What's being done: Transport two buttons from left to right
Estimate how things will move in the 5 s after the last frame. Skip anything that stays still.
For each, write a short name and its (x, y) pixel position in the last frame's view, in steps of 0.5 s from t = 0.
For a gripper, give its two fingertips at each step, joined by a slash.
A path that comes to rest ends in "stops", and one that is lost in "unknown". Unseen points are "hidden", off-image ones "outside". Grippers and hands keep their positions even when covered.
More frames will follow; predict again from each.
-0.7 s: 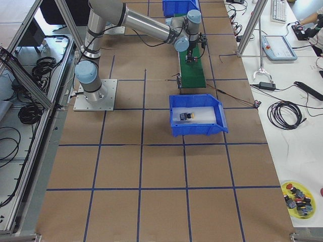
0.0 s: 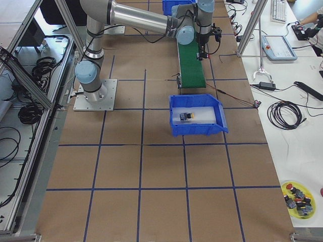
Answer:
red-capped push button: (203, 55) (206, 76) (209, 94) (208, 104) (207, 110) (207, 113) (206, 115) stops
robot's right gripper: (200, 56)/(201, 61) (204, 75)/(205, 80) (206, 95)/(208, 100) (204, 104)/(206, 110) (204, 110)/(206, 116) (202, 113)/(204, 119) (202, 112)/(204, 120) (205, 105)/(209, 118) (206, 85)/(210, 98) (202, 50)/(207, 62) (186, 26)/(189, 37)

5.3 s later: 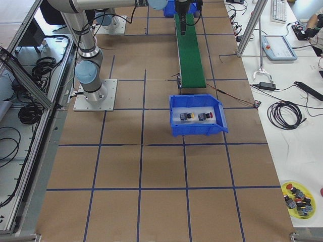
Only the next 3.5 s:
robot's right gripper: (182, 23)/(182, 34) (177, 22)/(176, 32) (173, 30)/(171, 40) (173, 32)/(172, 42) (175, 29)/(174, 40) stops

